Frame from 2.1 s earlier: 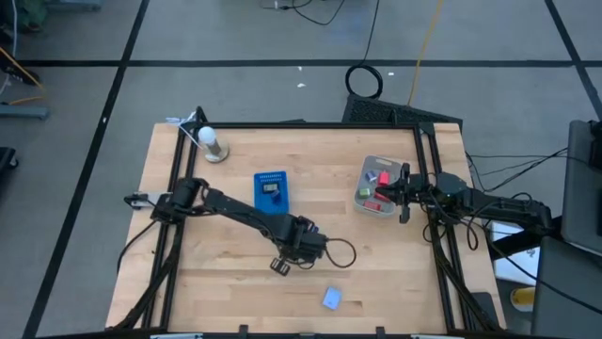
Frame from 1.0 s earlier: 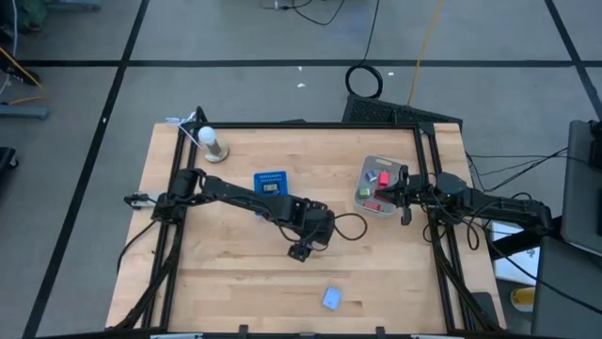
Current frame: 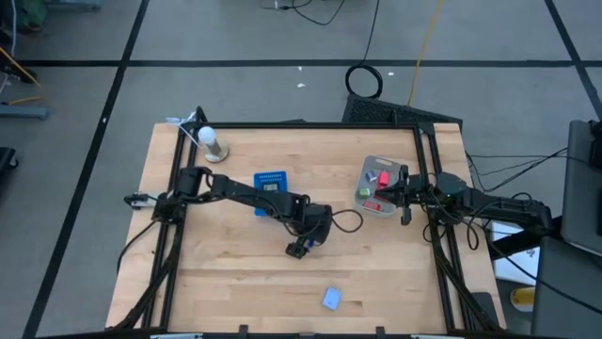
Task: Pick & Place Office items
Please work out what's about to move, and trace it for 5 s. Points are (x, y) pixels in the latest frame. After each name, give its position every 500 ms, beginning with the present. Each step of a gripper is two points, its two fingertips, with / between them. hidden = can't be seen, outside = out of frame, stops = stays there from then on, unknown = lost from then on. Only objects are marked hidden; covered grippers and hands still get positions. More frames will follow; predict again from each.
dark blue hole punch: (310, 238) (310, 237) (310, 236) (309, 236) hidden (262, 211) (255, 209) (255, 198) (257, 190) (265, 196) (269, 200)
robot's left gripper: (321, 229)/(310, 250) (320, 229)/(311, 250) (318, 228)/(314, 246) (320, 237)/(313, 254) (310, 222)/(302, 242) (274, 199)/(268, 221) (263, 200)/(258, 221) (255, 195)/(251, 215) (261, 179)/(262, 197) (272, 188)/(274, 207) (275, 187)/(276, 201)

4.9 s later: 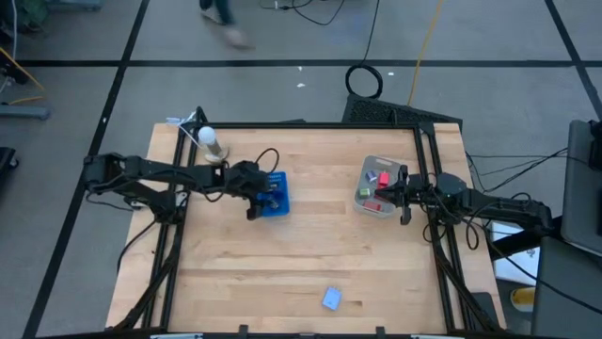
light blue pencil sharpener: (331, 298) (331, 298) (331, 298) (331, 298) (331, 298) (331, 298) (331, 298) (331, 298) (332, 299) (333, 299) (328, 281)
robot's left gripper: (274, 189)/(275, 202) (264, 186)/(264, 197) (252, 196)/(252, 196) stops
robot's right gripper: (376, 192)/(376, 192) (376, 192)/(376, 192) (376, 192)/(376, 192) (376, 192)/(376, 192) (365, 211)/(365, 211) (345, 266)/(338, 252) (343, 308)/(326, 288) (339, 301)/(322, 284) (338, 303)/(320, 289) (337, 299)/(326, 290) (333, 285)/(323, 273)

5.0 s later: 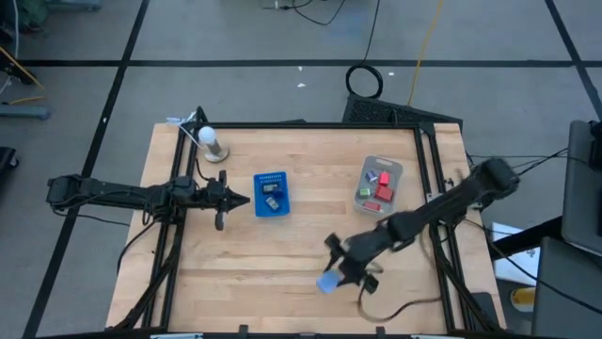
light blue pencil sharpener: (328, 281) (360, 201) (380, 192) (381, 192) (372, 191) (367, 181) (366, 174) (370, 178) (373, 182) (371, 184) (369, 185)
robot's left gripper: (251, 200)/(251, 200) (251, 199)/(251, 200) (251, 197)/(251, 198) (251, 197)/(251, 198) (251, 195)/(251, 197) (251, 195)/(251, 197) (250, 197)/(250, 198) (250, 196)/(250, 198) (251, 196)/(251, 197) (248, 184)/(248, 185) (234, 178)/(234, 178)
robot's right gripper: (333, 285)/(323, 273) (365, 209)/(364, 193) (385, 201)/(385, 186) (386, 201)/(386, 187) (380, 201)/(380, 187) (357, 196)/(360, 183) (373, 178)/(380, 167) (377, 182)/(383, 172) (376, 185)/(385, 170) (375, 175)/(379, 163) (387, 178)/(387, 178)

